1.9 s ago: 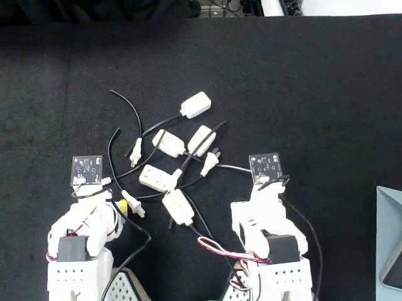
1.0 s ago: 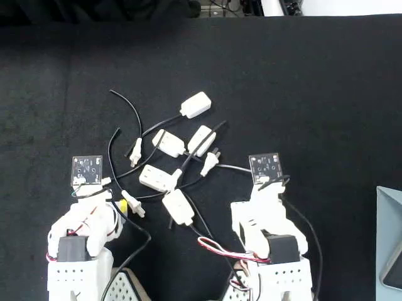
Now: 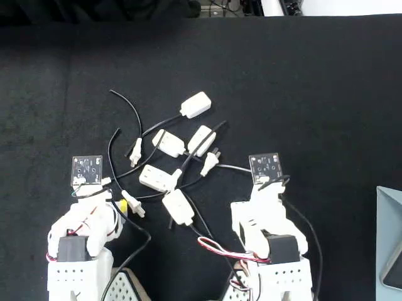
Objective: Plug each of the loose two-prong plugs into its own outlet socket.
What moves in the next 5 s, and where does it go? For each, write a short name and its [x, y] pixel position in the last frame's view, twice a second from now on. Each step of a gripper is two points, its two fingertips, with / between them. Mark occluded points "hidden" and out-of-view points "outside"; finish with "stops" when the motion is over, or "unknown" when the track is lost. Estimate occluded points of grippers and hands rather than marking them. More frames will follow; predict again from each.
white two-prong plug with black cord: [210, 162] [210, 162] [210, 162] [210, 162] [210, 162] [210, 162] [226, 134] [261, 86] [270, 79] [269, 84] [254, 95]
left gripper: [117, 203]/[124, 201] [102, 187]/[109, 186] [102, 187]/[109, 186] [104, 189]/[111, 188] [104, 189]/[111, 188] [100, 189]/[107, 188] [99, 189]/[106, 188] stops
right gripper: [246, 204]/[252, 203] [245, 200]/[252, 199] [231, 161]/[239, 160] [213, 152]/[227, 151] [202, 156]/[221, 157] [204, 158]/[217, 162] [220, 131]/[232, 134] [253, 79]/[268, 80] [262, 71]/[277, 67] [263, 76]/[276, 73] [253, 96]/[264, 90]

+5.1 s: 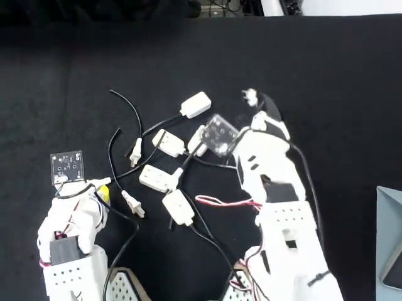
white two-prong plug with black cord: [251, 97] [232, 75] [228, 71] [227, 72] [227, 72] [229, 71] [228, 71] [228, 75] [237, 88] [288, 105] [314, 130]
right gripper: [251, 100]/[261, 93] [229, 135]/[254, 124] [236, 128]/[262, 126] [250, 110]/[273, 120] [267, 104]/[286, 118] [280, 104]/[293, 120] [283, 108]/[290, 118] [285, 104]/[291, 111] [298, 88]/[304, 95] [332, 80]/[338, 86] [341, 97]/[347, 101]

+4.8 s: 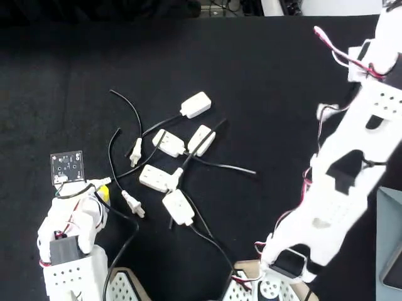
white two-prong plug with black cord: [327, 111] [295, 159] [271, 179] [263, 174] [262, 174] [262, 174] [259, 179] [262, 174] [263, 152] [241, 142] [195, 160]
left gripper: [98, 186]/[105, 185] [98, 186]/[105, 185] [98, 186]/[105, 185] [98, 186]/[105, 185] [98, 186]/[105, 185] [98, 186]/[105, 185] [98, 186]/[105, 185] [98, 186]/[105, 185] [77, 171]/[95, 166] [71, 148]/[97, 140] [108, 131]/[136, 127]
right gripper: [357, 84]/[362, 90] [317, 116]/[324, 117] [272, 132]/[282, 128] [259, 124]/[279, 118] [254, 156]/[275, 148] [252, 170]/[270, 165] [253, 173]/[266, 171] [256, 168]/[268, 166] [256, 148]/[268, 146] [234, 140]/[246, 136] [187, 161]/[200, 154]

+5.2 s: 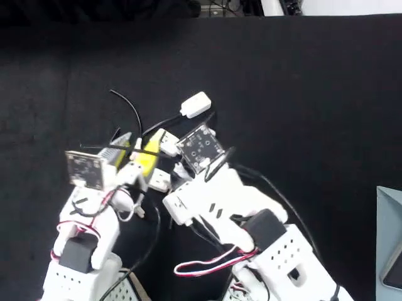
white two-prong plug with black cord: [182, 171] [187, 181] [202, 167] [222, 162] [229, 163] [231, 162] [232, 163] [233, 164] [234, 164] [234, 164] [227, 165]
white two-prong plug with black cord: [173, 177] hidden [173, 177] [173, 177] [173, 177] [173, 177] [178, 175] [182, 172] [195, 166] [202, 170] [205, 177]
left gripper: [131, 133]/[161, 132] [161, 146]/[182, 161] [132, 140]/[157, 147] [112, 161]/[132, 163] [119, 167]/[136, 175] [138, 174]/[151, 193] [146, 171]/[154, 190] [153, 169]/[158, 187] [149, 165]/[155, 183] [144, 173]/[154, 190] [135, 181]/[148, 195]
right gripper: [175, 174]/[187, 165] [182, 184]/[193, 175] [195, 169]/[207, 161] [212, 159]/[227, 155] [220, 160]/[234, 156] [222, 159]/[236, 156] [223, 160]/[238, 156] [225, 160]/[239, 157] [225, 160]/[239, 157] [225, 160]/[239, 157] [218, 162]/[232, 158]

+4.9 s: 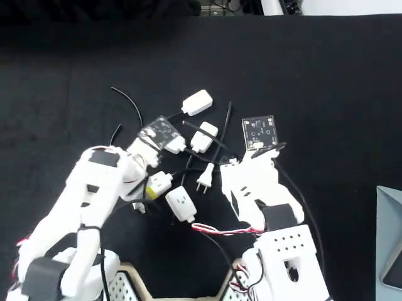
white two-prong plug with black cord: [234, 164] [199, 168] [173, 174] [161, 178] [157, 178] [158, 177] [164, 175] [161, 178] [164, 180] [164, 181] [159, 180]
white outlet socket with black cord: [155, 186] [155, 186] [155, 186] [155, 186] hidden hidden [161, 188] [162, 188] [166, 190] [166, 190] [161, 188]
left gripper: [141, 182]/[153, 198] [111, 177]/[128, 183] [81, 169]/[104, 168] [67, 166]/[92, 161] stops
right gripper: [225, 160]/[239, 157] [190, 169]/[204, 162] [167, 178]/[178, 169] [156, 182]/[165, 173] [153, 183]/[161, 173] [153, 182]/[162, 172] [159, 180]/[168, 170] [156, 183]/[165, 173] [160, 185]/[168, 175] [160, 186]/[168, 176] [155, 186]/[163, 175]

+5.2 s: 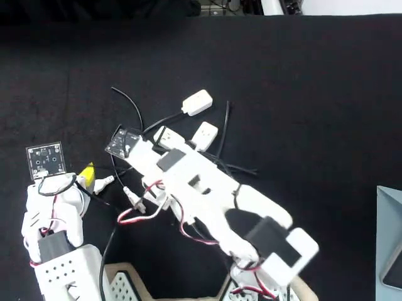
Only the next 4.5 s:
white two-prong plug with black cord: [156, 179] [155, 179] [154, 175] [152, 172] [150, 168] [145, 164] [155, 134] [175, 116] [192, 101] [193, 97]
white outlet socket with black cord: [158, 187] [157, 186] [155, 182] [153, 179] [151, 175] [146, 171] [157, 143] hidden hidden hidden
white two-prong plug with black cord: hidden hidden hidden hidden hidden [200, 193] [203, 213] [218, 210] [230, 207] [230, 207]
white outlet socket with black cord: [204, 137] [202, 137] [191, 136] [180, 135] [172, 134] [173, 134] hidden hidden [173, 134] [173, 134]
white outlet socket with black cord: [170, 140] [167, 140] hidden hidden hidden hidden [153, 140] stops
right gripper: [153, 185]/[160, 174] [151, 184]/[159, 174] [150, 181]/[158, 170] [149, 178]/[156, 167] [147, 174]/[154, 163] [141, 170]/[149, 159] [151, 139]/[160, 129] [171, 122]/[179, 111] [187, 106]/[195, 94] [183, 93]/[196, 79]

